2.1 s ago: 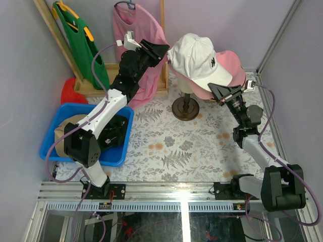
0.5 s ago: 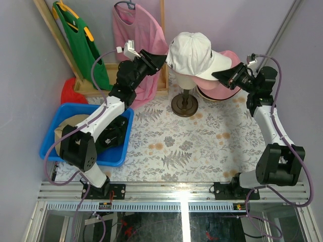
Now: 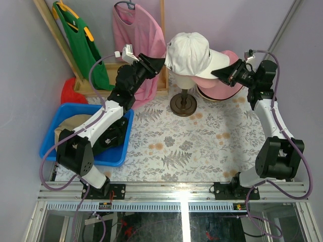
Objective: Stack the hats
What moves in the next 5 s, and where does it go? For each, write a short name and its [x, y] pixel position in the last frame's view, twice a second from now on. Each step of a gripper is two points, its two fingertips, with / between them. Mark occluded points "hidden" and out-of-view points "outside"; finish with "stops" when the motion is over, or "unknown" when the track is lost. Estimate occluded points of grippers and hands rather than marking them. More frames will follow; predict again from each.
left gripper: [166, 58]/[165, 60] [166, 62]/[165, 64] [164, 67]/[163, 69] [162, 61]/[161, 63] [164, 50]/[162, 53] [165, 49]/[164, 51] [165, 49]/[164, 51] [165, 50]/[164, 51] [165, 51]/[164, 53] [163, 55]/[162, 57] [163, 60]/[162, 62]
right gripper: [211, 72]/[211, 73] [211, 72]/[211, 74] [211, 71]/[212, 74] [212, 70]/[215, 77] [213, 70]/[214, 77] [214, 70]/[215, 77] [214, 69]/[216, 76] [214, 67]/[217, 75] [215, 66]/[219, 74] [215, 67]/[219, 74] [215, 70]/[218, 75]

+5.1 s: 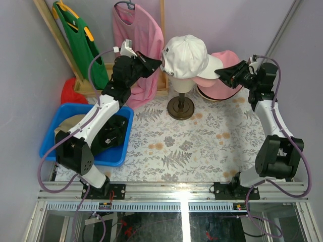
white baseball cap: [188, 58] [185, 66] [181, 75] [179, 78] [178, 79] [177, 78] [177, 78] [180, 80] [182, 83] stops
pink baseball cap: [189, 65] [186, 72] [181, 81] [180, 85] [179, 86] [178, 86] [178, 87] [180, 90] stops
mannequin head stand: [183, 84] [181, 90] [177, 99] [175, 102] [174, 103] stops
left gripper: [163, 62]/[162, 63] [158, 72]/[158, 74] [154, 82]/[153, 84] [152, 85]/[151, 86] [150, 82]/[149, 84] [148, 82]/[147, 84] [145, 84]/[145, 85] [147, 85]/[147, 86] [149, 84]/[149, 85] stops
right gripper: [215, 71]/[218, 76] [212, 77]/[214, 79] [208, 83]/[209, 85] [208, 86]/[209, 88] [208, 86]/[209, 87] [208, 82]/[209, 84] [209, 78]/[210, 80] [211, 83]/[212, 85] [212, 94]/[212, 96] [211, 101]/[211, 103] [209, 100]/[209, 102]

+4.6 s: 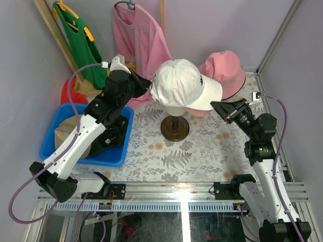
white baseball cap: [183, 85] [182, 83] [180, 81] [178, 80] [177, 78] stops
pink baseball cap: [181, 92] [180, 90] [178, 88] [177, 85] [176, 83] stops
mannequin head stand: [176, 106] [174, 105] [173, 103] [172, 102] stops
left gripper: [152, 82]/[151, 83] [151, 82]/[150, 84] [149, 82]/[149, 84] [148, 83]/[147, 84] [148, 82]/[147, 86] [148, 82]/[146, 88] [148, 82]/[145, 90] [142, 80]/[139, 88] [124, 88]/[124, 94] [115, 108]/[116, 113] [117, 122]/[117, 128]
right gripper: [210, 102]/[211, 104] [208, 100]/[209, 101] [206, 97]/[207, 99] [204, 94]/[204, 96] [204, 94]/[206, 98] [203, 94]/[207, 101] [204, 95]/[210, 103] [205, 95]/[213, 104] [217, 91]/[224, 99] [221, 91]/[227, 99] [220, 95]/[225, 101]

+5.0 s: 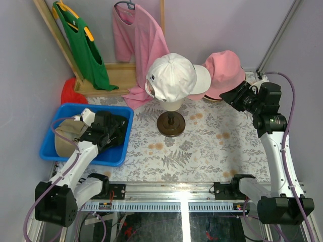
dark green baseball cap: [108, 134] [108, 132] [109, 132] [109, 131] [108, 127] [111, 112] [111, 97] [111, 85] [123, 62] [120, 43] [122, 44]
tan baseball cap: [74, 136] [74, 136] [74, 136] [74, 136] [78, 137] [80, 138] [90, 138] stops
left gripper: [117, 123]/[117, 129] [116, 125]/[116, 131] [115, 125]/[115, 129] [113, 121]/[113, 123] [109, 113]/[109, 115] [108, 95]/[108, 97] [105, 75]/[104, 78] [101, 57]/[100, 59] [101, 27]/[101, 30] [86, 2]/[88, 4] [85, 0]/[88, 2]
right gripper: [220, 95]/[225, 101] [218, 93]/[224, 100] [217, 94]/[223, 100] [219, 94]/[224, 100] [222, 91]/[227, 99] [225, 83]/[230, 91] [224, 71]/[230, 80] [214, 63]/[220, 70] [198, 57]/[199, 62] [171, 73]/[166, 79] [135, 82]/[130, 91]

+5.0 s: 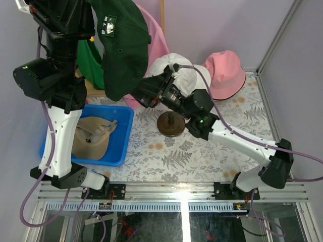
dark green baseball cap: [123, 44] [123, 44] [117, 46] [120, 47] [120, 54] [135, 61] [145, 61] [145, 56] [152, 48] [154, 54] [159, 59]
left gripper: [85, 0]/[88, 2] [87, 0]/[90, 1] [83, 0]/[86, 1] [79, 0]/[82, 1] [69, 0]/[72, 2] [87, 16]/[90, 18] [99, 35]/[103, 38] [95, 57]/[102, 60] [100, 64]/[107, 68] [106, 63]/[110, 69] [111, 61]/[114, 67]
right gripper: [132, 82]/[128, 92] [125, 83]/[118, 93] [116, 87]/[108, 98] [121, 86]/[116, 94] [143, 91]/[140, 93] [173, 91]/[171, 93] [188, 79]/[186, 81] [186, 57]/[184, 59] [189, 43]/[188, 45] [187, 47]/[186, 49] [193, 53]/[192, 54]

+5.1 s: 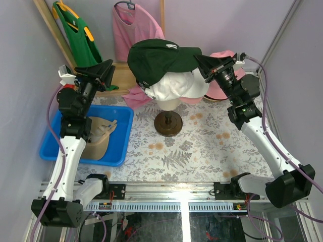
dark green baseball cap: [161, 60] [165, 64] [168, 66] [170, 68] [171, 69] [171, 69] [171, 69] [170, 69] [170, 70] [170, 73] [171, 75]
left gripper: [113, 60]/[116, 67] [116, 58]/[119, 65] [122, 60]/[123, 67] [129, 64]/[128, 72] [136, 69]/[133, 76] [141, 75]/[139, 79] [142, 74]/[141, 76] [141, 72]/[141, 74] [140, 76]/[140, 78] [140, 83]/[139, 85] [141, 87]/[140, 88]
right gripper: [195, 54]/[194, 56] [200, 60]/[199, 61] [202, 64]/[201, 66] [203, 68]/[202, 70] [204, 72]/[203, 73] [204, 72]/[203, 73] [203, 71]/[202, 72] [203, 70]/[202, 72] [203, 71]/[202, 72] [203, 73]/[202, 75] [204, 76]/[203, 78]

